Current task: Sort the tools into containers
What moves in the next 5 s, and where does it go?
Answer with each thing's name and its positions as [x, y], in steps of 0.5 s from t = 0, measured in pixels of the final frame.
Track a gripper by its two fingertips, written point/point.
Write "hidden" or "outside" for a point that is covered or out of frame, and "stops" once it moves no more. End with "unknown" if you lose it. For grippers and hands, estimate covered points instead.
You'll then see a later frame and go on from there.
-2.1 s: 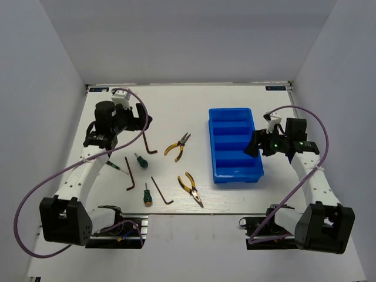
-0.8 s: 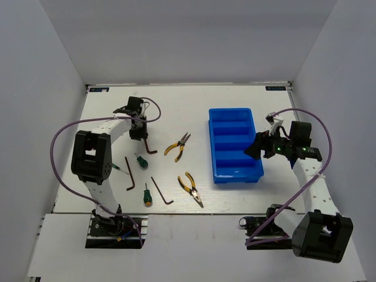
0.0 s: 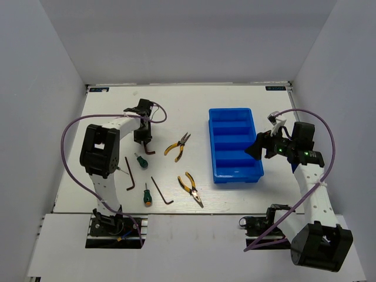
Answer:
large brown hex key: [147, 141] [147, 141] [166, 126] [208, 94] [229, 108] [230, 106] [228, 105] [227, 106] [230, 125] stops
robot's left gripper: [141, 143]/[146, 143] [145, 143]/[147, 142] [152, 139]/[153, 138] [205, 96]/[206, 97] [226, 109]/[227, 110] [227, 107]/[228, 108] [226, 103]/[227, 104] [224, 109]/[225, 109] [223, 112]/[225, 114] [182, 119]/[185, 120] [135, 144]/[147, 142]
robot's right gripper: [245, 149]/[257, 144] [246, 149]/[258, 143] [245, 149]/[259, 142] [258, 143]/[258, 143] [261, 141]/[261, 141] [262, 141]/[262, 141] [262, 141]/[262, 141] [262, 141]/[262, 141] [257, 143]/[265, 141] [254, 146]/[259, 144] [253, 147]/[258, 145]

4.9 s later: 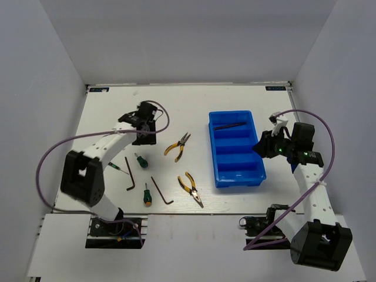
medium brown hex key: [130, 174] [130, 174] [130, 174] [130, 174] [133, 171] [137, 147] [185, 109] [221, 104] [224, 109] [226, 116] [229, 125]
robot's left gripper: [140, 144]/[150, 144] [126, 162]/[127, 161] [126, 162]/[129, 160] [127, 166]/[130, 164] [130, 164]/[130, 164] [134, 132]/[134, 132] [184, 99]/[184, 99] [224, 96]/[224, 96] [228, 100]/[228, 100] [228, 104]/[234, 107] [209, 112]/[209, 112]
robot's right gripper: [253, 147]/[258, 145] [254, 147]/[255, 146] [254, 146]/[255, 146] [254, 146]/[255, 146] [255, 145]/[256, 145] [255, 145]/[256, 145] [255, 145]/[256, 145] [256, 145]/[257, 145] [256, 145]/[257, 145] [254, 146]/[259, 144] [242, 151]/[242, 151]

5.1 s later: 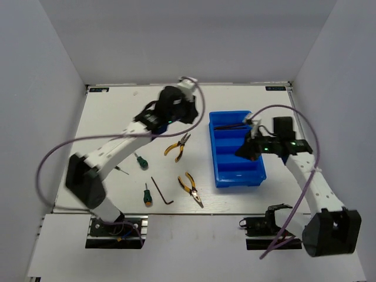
thin brown hex key: [162, 191] [162, 191] [162, 191] [163, 189] [163, 190] [163, 189] [166, 185] [175, 175] [179, 148] [222, 117] [230, 119]
robot's left gripper: [195, 112]/[197, 113] [125, 142]/[139, 140] [94, 139]/[109, 132] [94, 139]/[109, 133] [94, 139]/[109, 133] [94, 140]/[109, 133] [94, 140]/[109, 133] [93, 140]/[108, 133] [94, 140]/[109, 133] [97, 139]/[112, 133] [104, 137]/[119, 132]
robot's right gripper: [234, 153]/[234, 153] [173, 183]/[176, 176] [156, 189]/[159, 184] [157, 187]/[160, 183] [157, 187]/[159, 185] [157, 187]/[160, 184] [159, 185]/[159, 185] [168, 176]/[168, 176] [172, 144]/[172, 144] [218, 113]/[218, 113] [226, 116]/[226, 116]

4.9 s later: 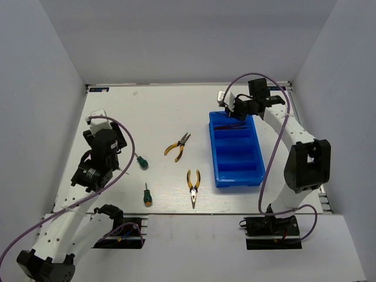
thin brown hex key: [230, 119] [230, 123] [231, 126] stops
stubby green screwdriver: [142, 161] [142, 161] [142, 161] [142, 161] [142, 161] [141, 161] [163, 137] hidden hidden hidden [234, 140]
robot's left gripper: [101, 137]/[117, 132] [113, 136]/[131, 133] [128, 146]/[145, 143] [141, 158]/[146, 156] [137, 167]/[148, 162] [139, 167]/[145, 164] [179, 131]/[184, 133] [223, 123]/[225, 127] [231, 136]/[234, 140] [228, 131]/[232, 136] [227, 131]/[232, 137]
robot's right gripper: [226, 115]/[226, 115] [225, 120]/[225, 120] [226, 122]/[226, 115] [223, 130]/[231, 121] [223, 145]/[230, 139] [226, 147]/[233, 140] [235, 144]/[237, 142] [257, 135]/[259, 134] [262, 133]/[265, 132] [259, 134]/[266, 132] [254, 136]/[262, 133]

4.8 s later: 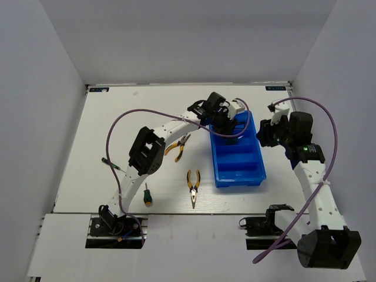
green screwdriver with orange cap: [147, 195] [147, 195] [147, 195] [147, 195] [149, 195] [152, 194] hidden hidden hidden hidden [237, 139]
robot's left gripper: [227, 131]/[232, 138] [207, 121]/[208, 122] [121, 143]/[137, 141] [85, 160]/[99, 149] [83, 161]/[97, 149] [83, 161]/[97, 149] [88, 158]/[104, 147] [94, 154]/[110, 144] [100, 152]/[117, 144] [134, 148]/[152, 150] [152, 136]/[165, 140]
robot's right gripper: [257, 135]/[266, 131] [232, 151]/[232, 150] [165, 177]/[169, 167] [143, 194]/[153, 184] [142, 196]/[153, 188] [149, 196]/[153, 192] [167, 171]/[171, 167] [222, 133]/[226, 129] [235, 131]/[237, 126] [234, 133]/[234, 128] [233, 134]/[233, 129]

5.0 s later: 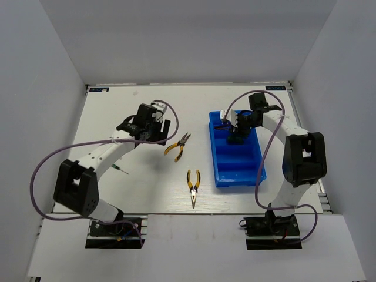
small yellow-handled pliers: [178, 147] [178, 147] [177, 145] [180, 140] [206, 135] [234, 138] [237, 143] [238, 146] [236, 152] [234, 157] [234, 158]
robot's left gripper: [150, 136]/[165, 140] [162, 146]/[167, 148] [167, 147]/[172, 150] [169, 147]/[169, 147] [202, 129]/[202, 129] [226, 136]/[226, 136] [224, 136]/[224, 137] [227, 143]/[227, 143] [224, 142]/[228, 150] [222, 136]/[222, 136] [179, 173]/[189, 174]
robot's right gripper: [233, 135]/[234, 128] [226, 130]/[233, 119] [225, 143]/[231, 134] [227, 146]/[233, 137] [261, 133]/[261, 133] [287, 130]/[287, 130] [291, 131]/[291, 131] [291, 131]/[291, 131] [292, 131]/[292, 131] [275, 130]/[288, 132] [258, 138]/[258, 138]

